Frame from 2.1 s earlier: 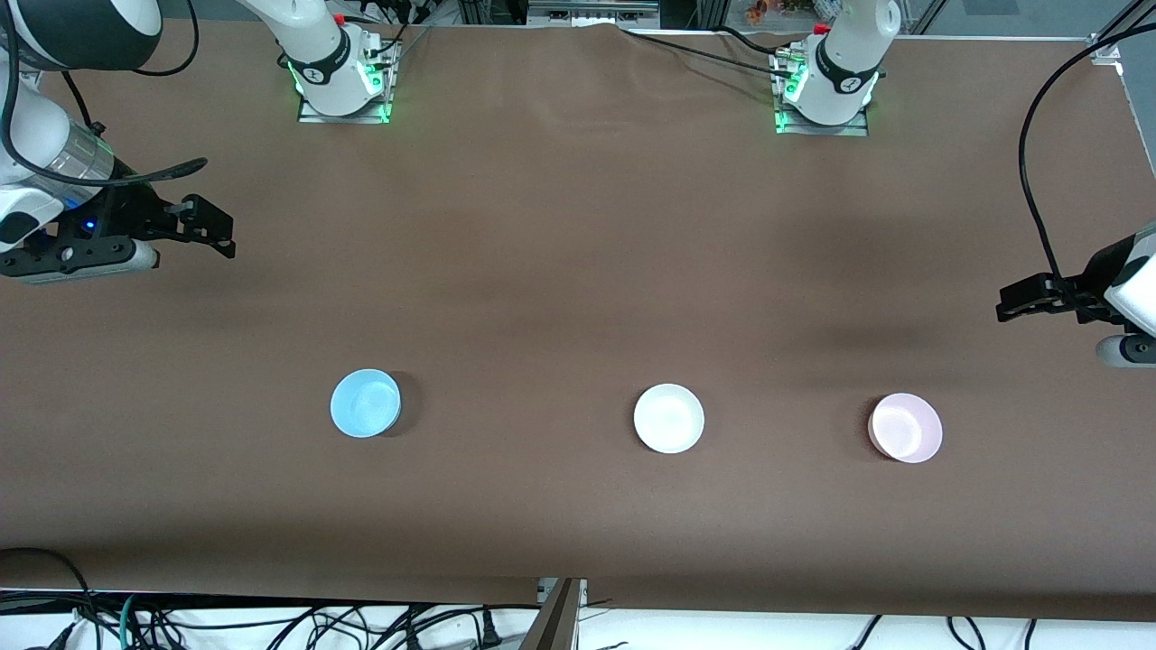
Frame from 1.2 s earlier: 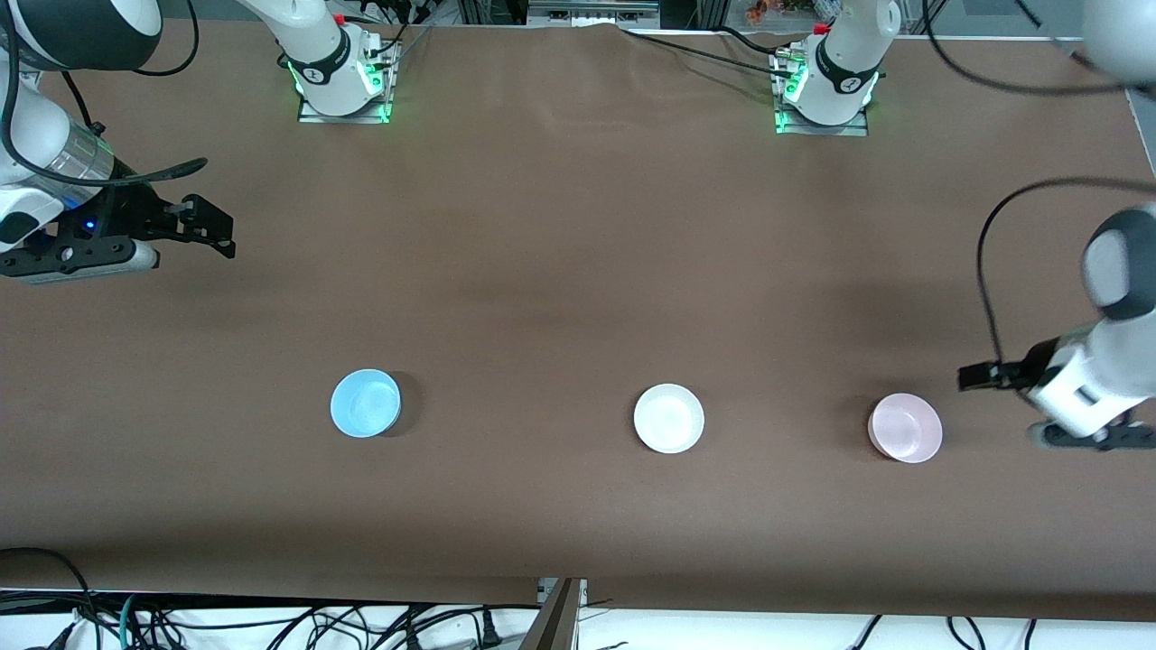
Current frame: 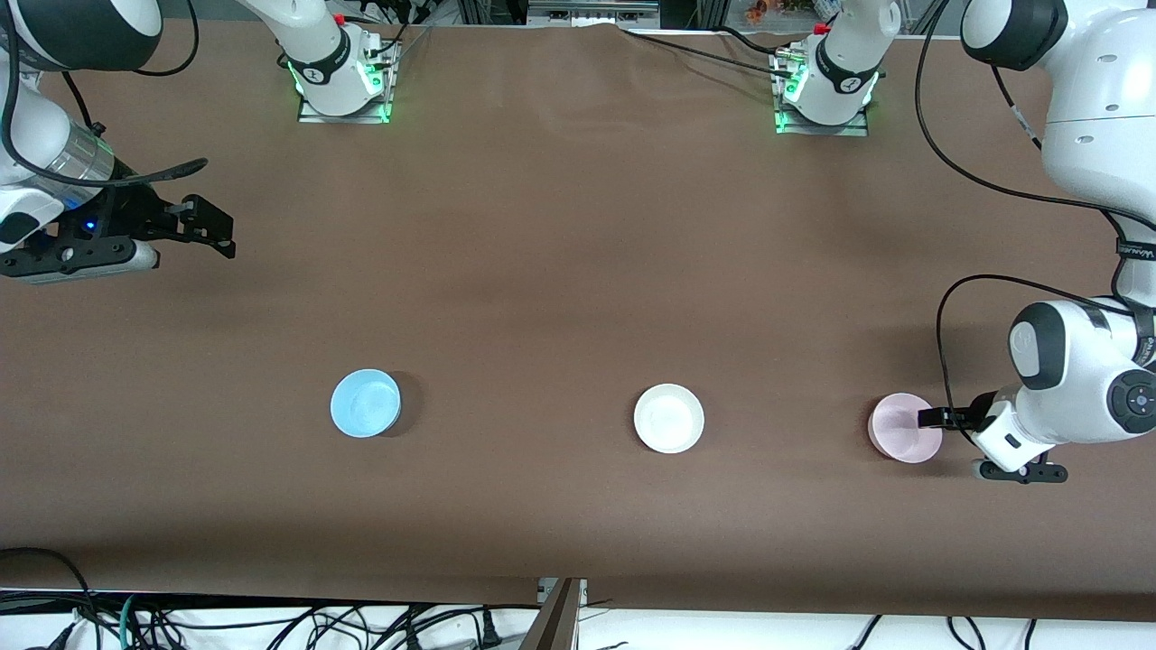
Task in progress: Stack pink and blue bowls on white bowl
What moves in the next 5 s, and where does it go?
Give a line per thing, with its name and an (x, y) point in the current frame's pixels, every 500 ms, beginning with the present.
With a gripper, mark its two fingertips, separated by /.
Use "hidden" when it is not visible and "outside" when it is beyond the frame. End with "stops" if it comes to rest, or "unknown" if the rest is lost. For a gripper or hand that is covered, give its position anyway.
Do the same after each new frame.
pink bowl: (905, 428) (907, 427) (910, 424) (880, 419) (789, 405) (717, 398) (683, 412) (670, 413) (668, 418) stops
robot's left gripper: (922, 422)/(972, 425) (921, 425)/(953, 427) (939, 428)/(941, 428) (914, 415)/(916, 415) (818, 391)/(820, 391) (734, 381)/(735, 380) (706, 390)/(707, 389) (691, 388)/(692, 387) (688, 397)/(689, 396) (684, 413)/(701, 398) (702, 425)/(721, 406)
robot's right gripper: (160, 262)/(229, 253) (160, 262)/(229, 253) (160, 262)/(229, 253) (160, 262)/(229, 253) (160, 262)/(229, 253) (160, 262)/(229, 253) (191, 301)/(256, 292) (293, 404)/(348, 394) (315, 414)/(365, 404) (310, 420)/(357, 411) (332, 412)/(347, 409)

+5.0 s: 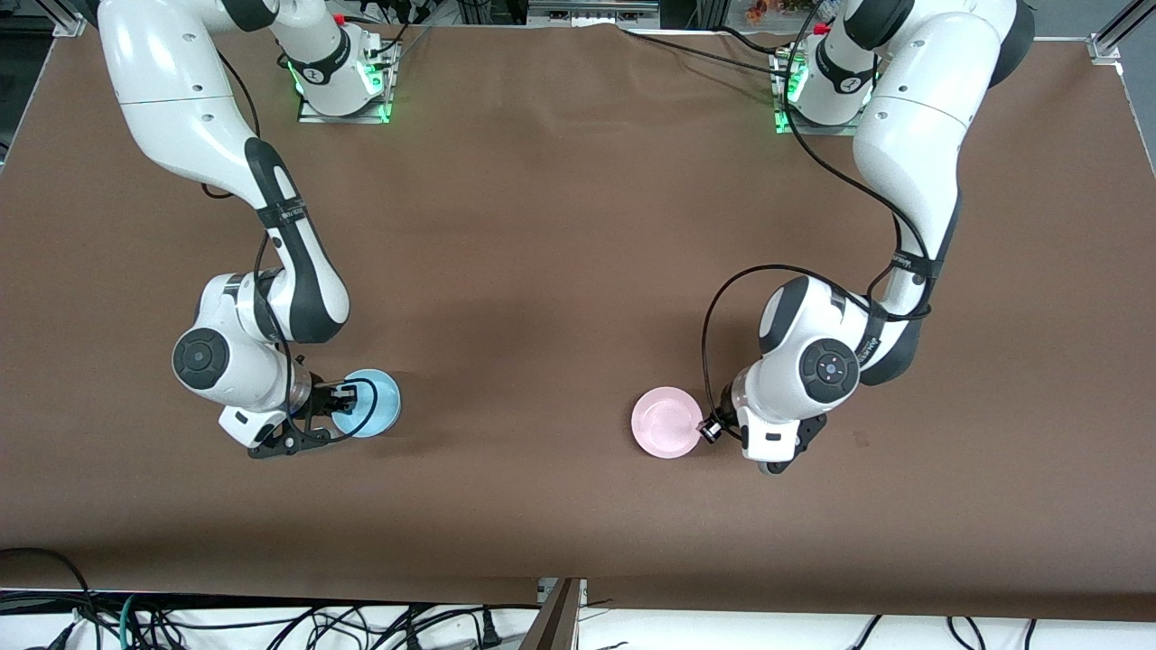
blue bowl: (365, 403) (388, 402) (435, 404) (527, 405) (631, 415) (668, 414) stops
robot's left gripper: (701, 425)/(720, 406) (702, 425)/(722, 407) (729, 430)/(750, 412) (845, 395)/(881, 385) (1005, 351)/(1075, 355) (1006, 349)/(1076, 353) (980, 309)/(1049, 313) (975, 306)/(1044, 311) (991, 299)/(1062, 304) stops
robot's right gripper: (332, 412)/(347, 409) (350, 407)/(351, 406) (406, 403)/(406, 403) (492, 396)/(493, 396) (610, 404)/(610, 404) (642, 405)/(643, 405) (642, 408)/(643, 408) (639, 408)/(639, 409) (637, 408)/(638, 408) (634, 409)/(638, 410) (624, 407)/(646, 414)

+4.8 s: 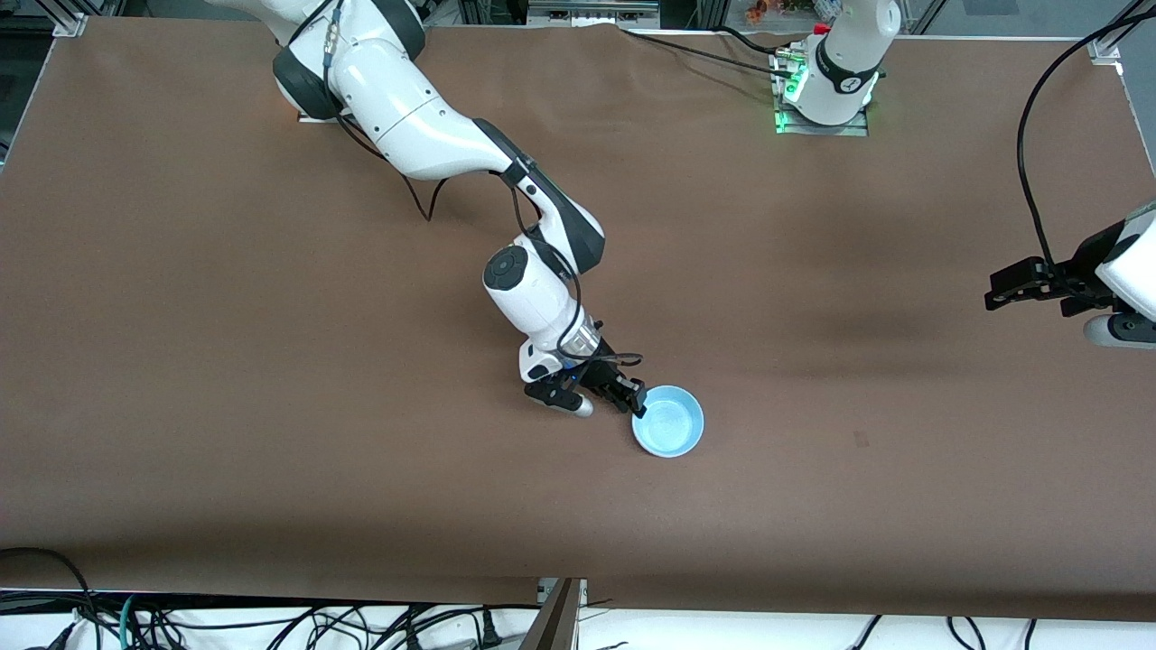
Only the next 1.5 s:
robot's right gripper: (628, 410)/(641, 414) (595, 406)/(633, 418) (437, 384)/(494, 393) (257, 293)/(320, 293)

